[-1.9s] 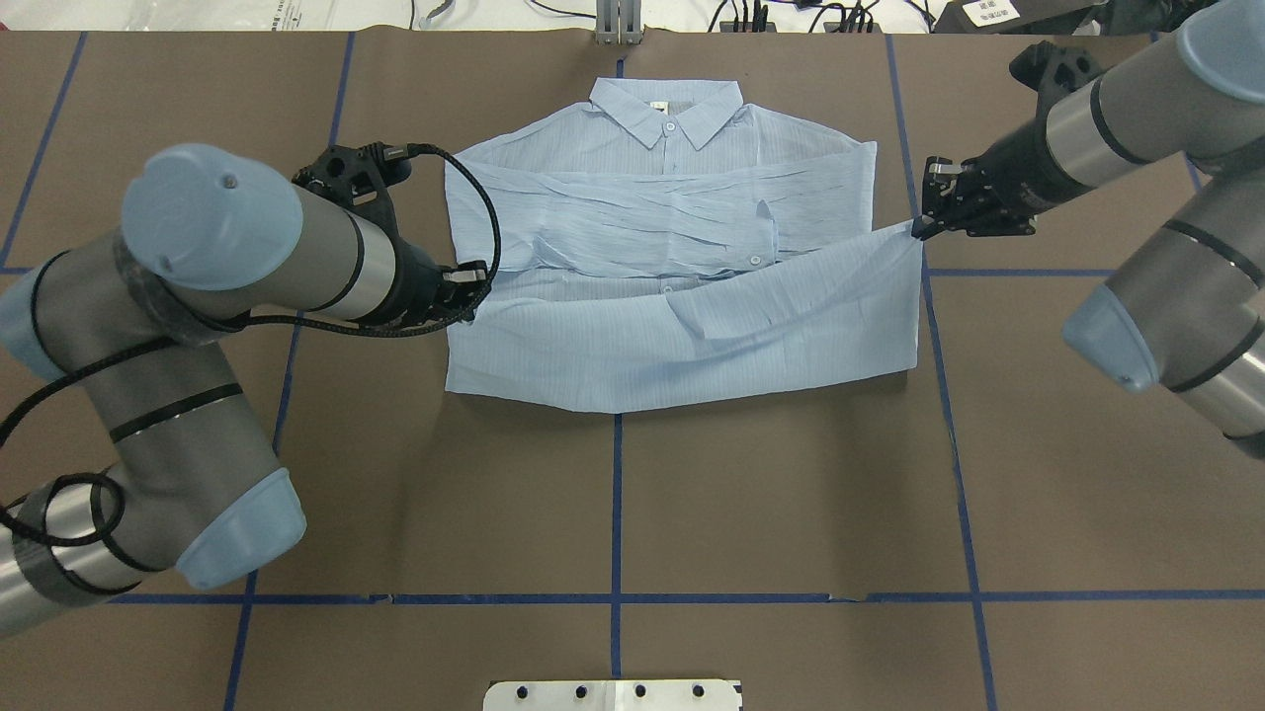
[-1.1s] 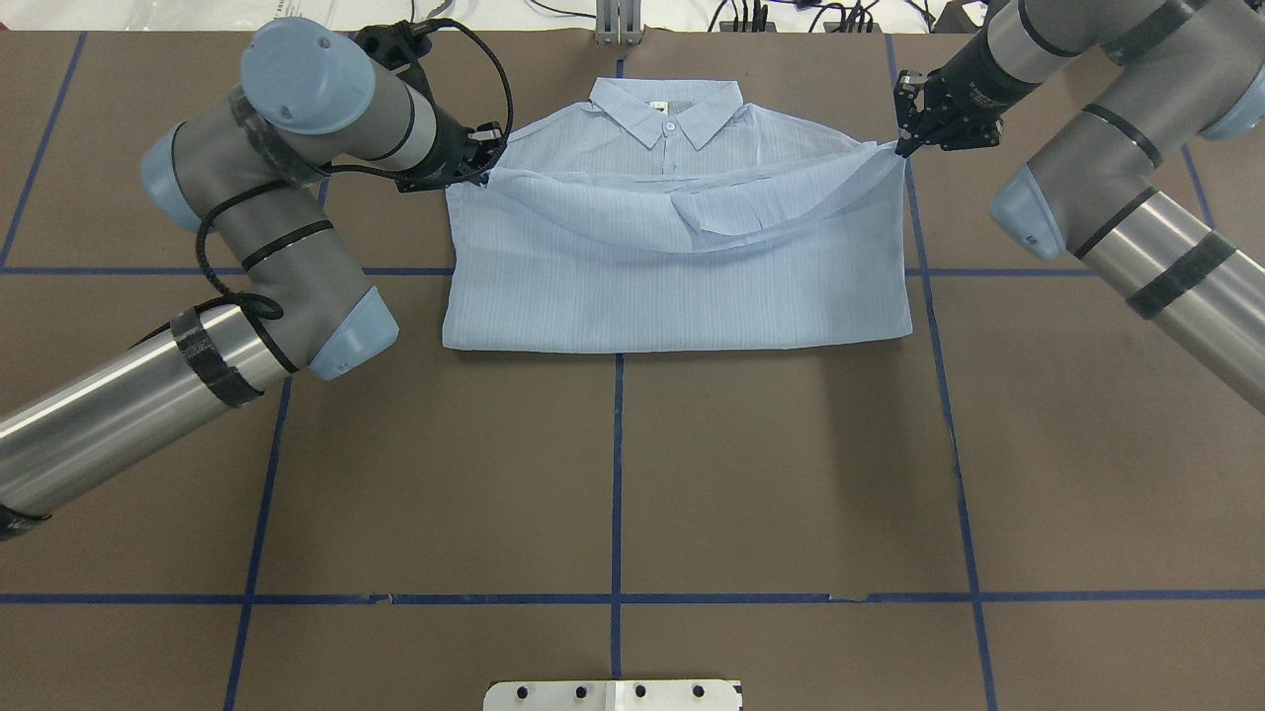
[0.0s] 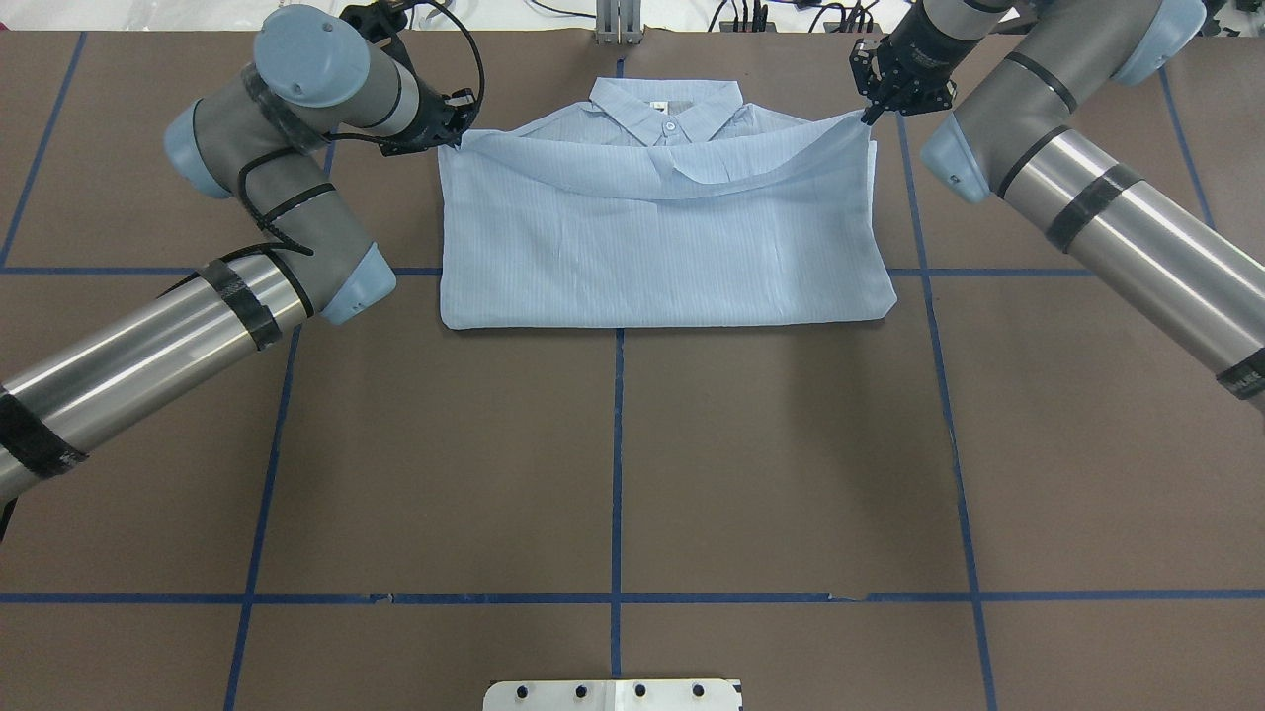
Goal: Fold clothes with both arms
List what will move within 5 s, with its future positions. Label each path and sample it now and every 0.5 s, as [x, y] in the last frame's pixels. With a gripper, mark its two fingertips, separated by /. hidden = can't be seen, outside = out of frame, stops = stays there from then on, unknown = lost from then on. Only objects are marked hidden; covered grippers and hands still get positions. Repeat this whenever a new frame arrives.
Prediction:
light blue shirt: [662, 217] [662, 217] [662, 221] [662, 221] [662, 221] [662, 221] [662, 221] [738, 283] [775, 400] [798, 469] [800, 476]
robot's left gripper: [456, 140]/[456, 140] [454, 140]/[458, 138] [422, 148]/[478, 122] [413, 141]/[473, 113] [413, 140]/[473, 111] [409, 142]/[470, 113] [407, 144]/[466, 115] [395, 149]/[455, 120] [387, 154]/[448, 125] [386, 161]/[446, 132] [460, 221]/[523, 196]
robot's right gripper: [865, 120]/[865, 120] [859, 121]/[859, 122] [833, 121]/[874, 136] [835, 188]/[899, 207] [853, 275]/[916, 289] [855, 293]/[900, 303] [886, 299]/[887, 300] [981, 412]/[981, 412] [936, 628]/[936, 628] outside [829, 566]/[902, 567]

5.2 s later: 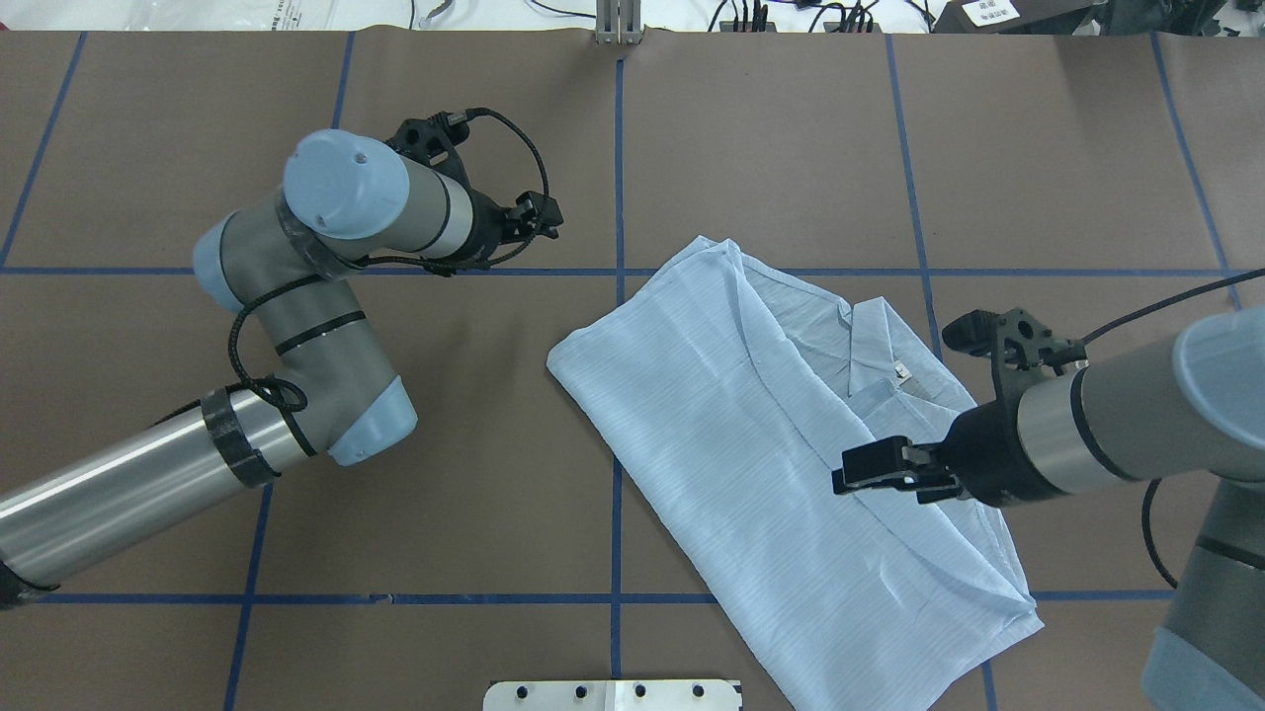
light blue shirt: [800, 476] [800, 476] [800, 476] [800, 476] [800, 476] [796, 473] [744, 435] [685, 384] [659, 352] [649, 333] [646, 328]
robot's left gripper: [490, 259]/[552, 231] [549, 333]/[610, 306] [548, 352]/[605, 329] [548, 362]/[603, 340] [555, 368]/[603, 350] [585, 358]/[586, 358] [543, 288]/[544, 288] [511, 185]/[512, 185] [535, 125]/[535, 124] [530, 114]/[537, 110] [488, 118]/[546, 92]
robot's right gripper: [835, 490]/[912, 498] [850, 417]/[925, 432] [853, 406]/[928, 422] [858, 396]/[933, 413] [861, 391]/[936, 409] [864, 387]/[939, 405] [866, 378]/[940, 397] [868, 362]/[943, 382] [866, 353]/[940, 373] [857, 348]/[931, 369] [836, 356]/[910, 374]

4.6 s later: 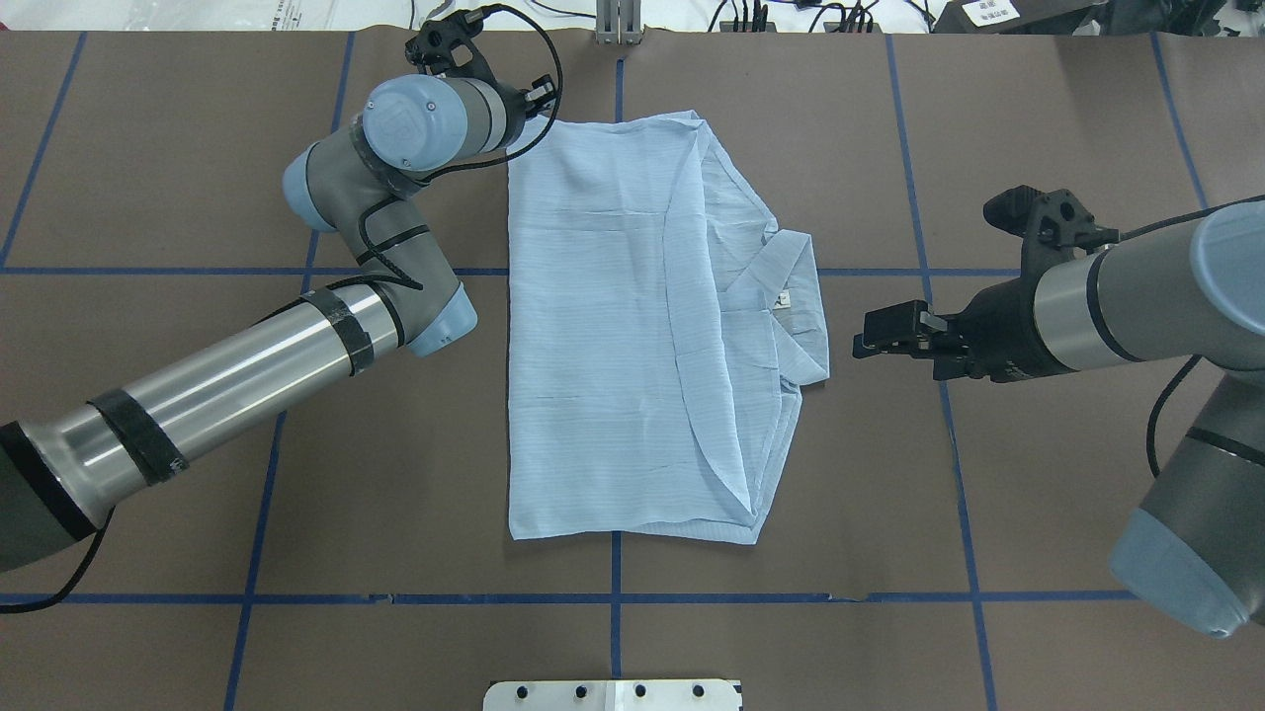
robot's left gripper: [521, 115]/[543, 104] [477, 128]/[538, 103] [407, 176]/[474, 161] [390, 191]/[457, 177] [389, 196]/[455, 182] [390, 197]/[457, 183] [394, 197]/[460, 183] [411, 197]/[477, 181] [416, 196]/[483, 180] [446, 267]/[512, 247] [503, 421]/[574, 393]
robot's right gripper: [855, 348]/[929, 369] [817, 362]/[890, 377] [731, 400]/[809, 399] [702, 449]/[777, 430] [701, 477]/[772, 453] [710, 485]/[781, 459] [730, 474]/[799, 446] [812, 456]/[882, 429] [820, 442]/[893, 415] [774, 429]/[850, 404] [761, 432]/[842, 414]

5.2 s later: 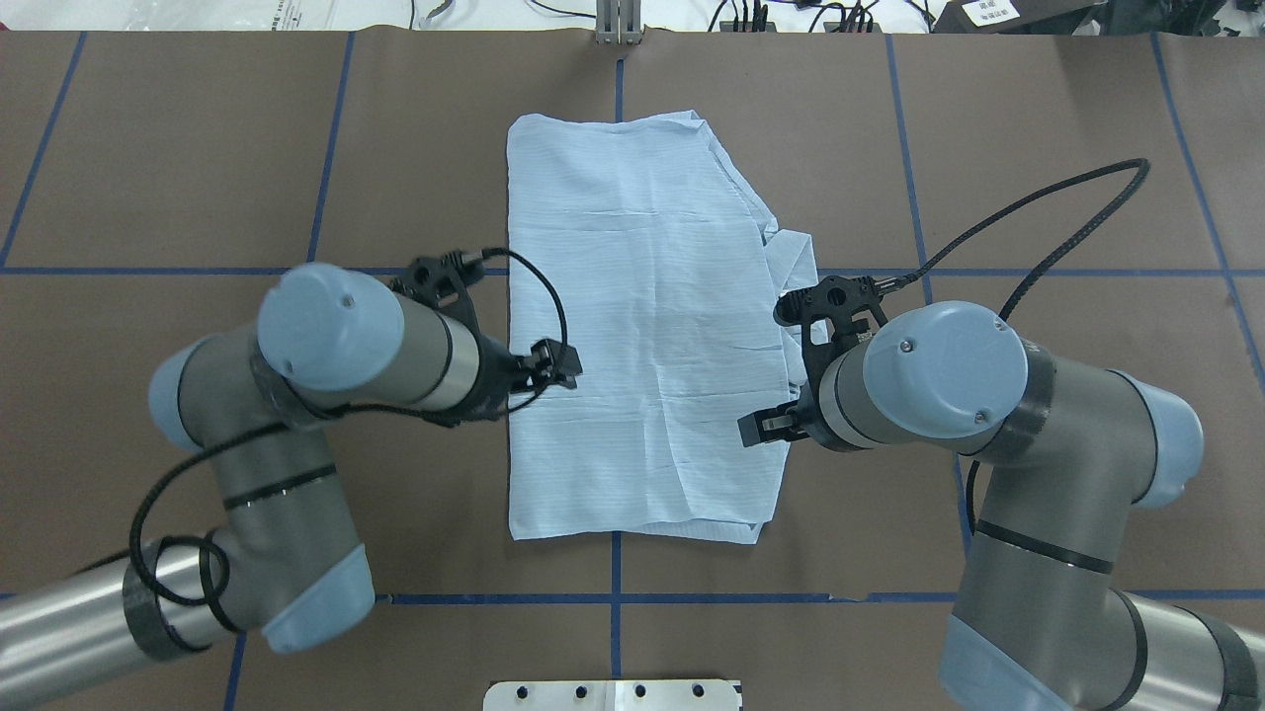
robot's left gripper: [515, 477]/[587, 446] [501, 528]/[571, 496] [498, 537]/[563, 507] [510, 537]/[559, 515] [523, 526]/[547, 516] [537, 506]/[537, 506] [543, 499]/[544, 498] stops
robot's right gripper: [758, 432]/[838, 415] [754, 432]/[834, 416] [753, 431]/[832, 416] [754, 432]/[834, 416] [755, 432]/[835, 416] [756, 433]/[836, 418] [727, 471]/[808, 478] [711, 482]/[783, 521] [722, 487]/[784, 535] [702, 505]/[765, 552] [702, 507]/[763, 552]

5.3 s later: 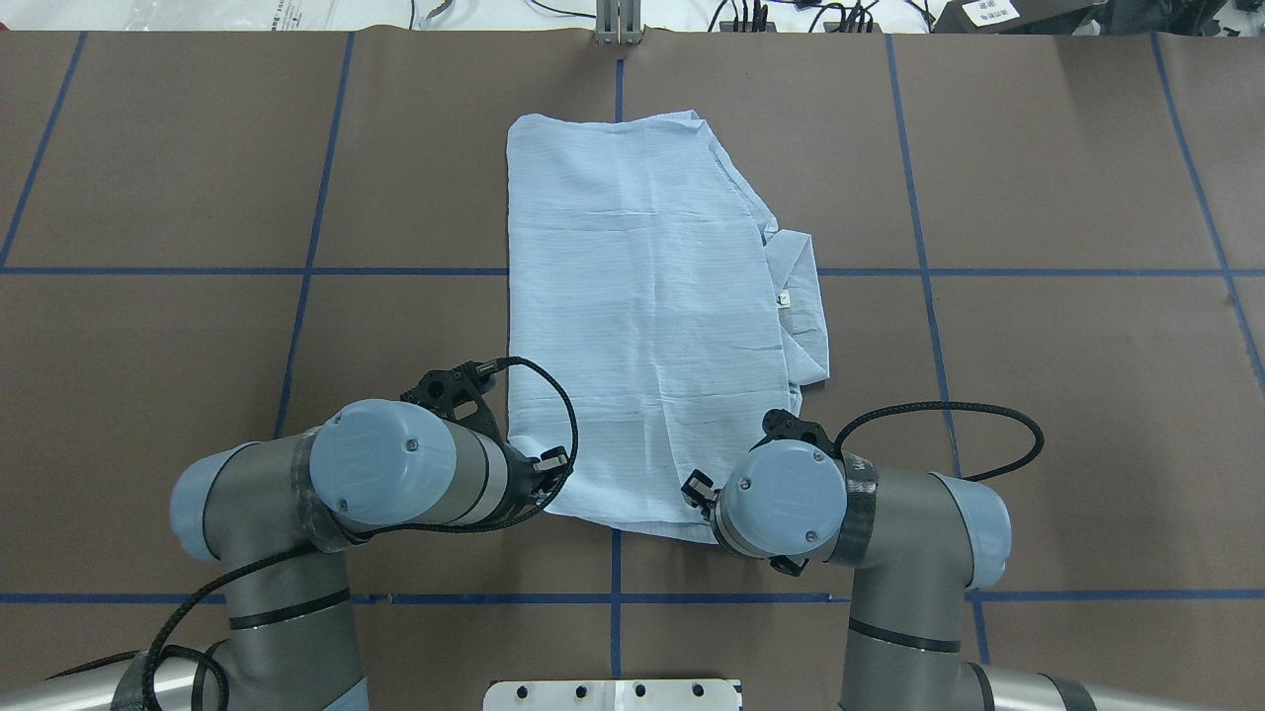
light blue shirt: [646, 328] [646, 328] [646, 328] [645, 341] [640, 391] [636, 419] [636, 409] [636, 399] [634, 381] [630, 365] [629, 355]
robot's left gripper: [539, 492]/[540, 492] [539, 490]/[539, 489] [539, 483]/[540, 483] [543, 490]/[544, 490] [537, 545]/[538, 545] [528, 628]/[529, 627] [510, 594]/[511, 593] [497, 440]/[498, 439] [509, 324]/[509, 324] [505, 282]/[505, 281] [516, 265]/[516, 265]
robot's right gripper: [709, 512]/[757, 548] [727, 520]/[735, 526] [723, 510]/[724, 511] [718, 509]/[719, 509] [707, 566]/[708, 567] [690, 643]/[691, 644] [700, 566]/[701, 567] [700, 462]/[701, 462] [693, 358]/[694, 359] [679, 288]/[680, 288] [667, 255]/[668, 255]

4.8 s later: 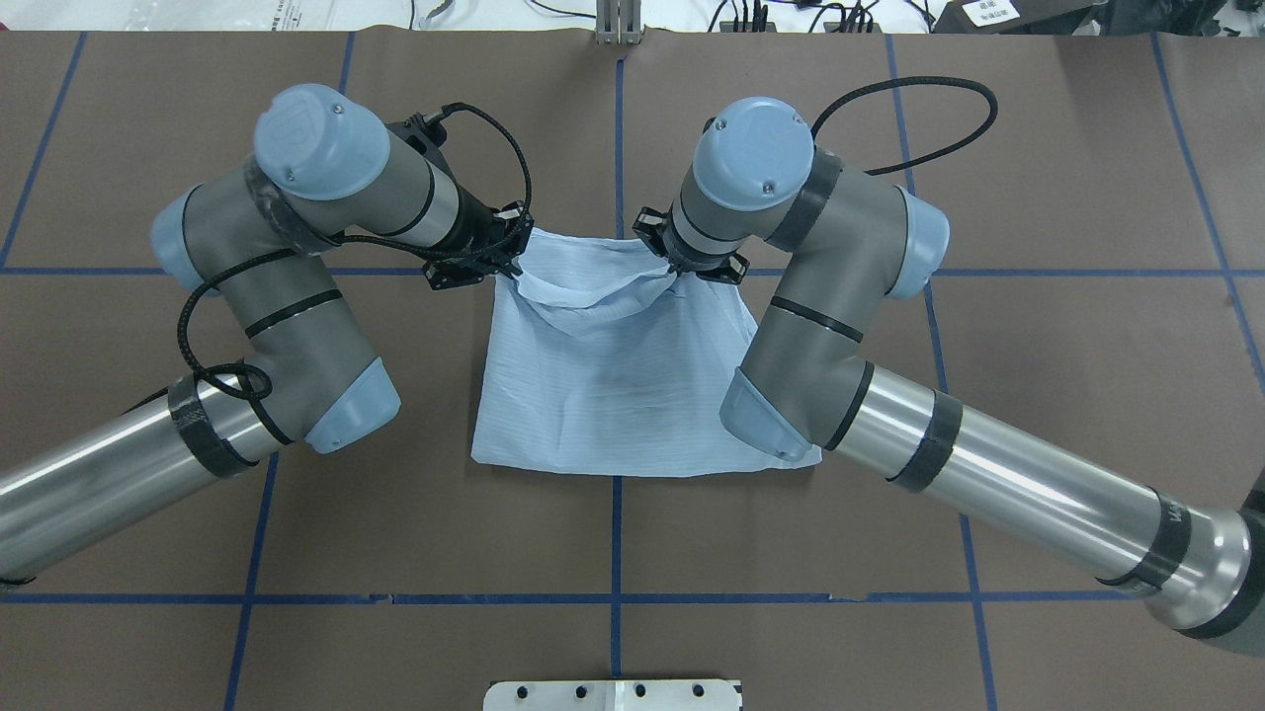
robot's left gripper: [514, 270]/[515, 270] [511, 257]/[511, 257] [505, 253]/[506, 253] [500, 246]/[500, 245] [502, 243]/[503, 242] [486, 245]/[510, 228] [399, 202]/[458, 166] [222, 131]/[293, 121] outside/[74, 135] outside/[3, 180] outside
robot's right gripper: [674, 268]/[675, 268] [667, 243]/[668, 243] [671, 241]/[672, 241] [675, 246]/[676, 247] [672, 246]/[672, 246] [657, 230]/[688, 247] [710, 183]/[775, 208] [930, 133]/[1003, 128] [1123, 145]/[1195, 129] [1197, 184]/outside [1254, 187]/outside

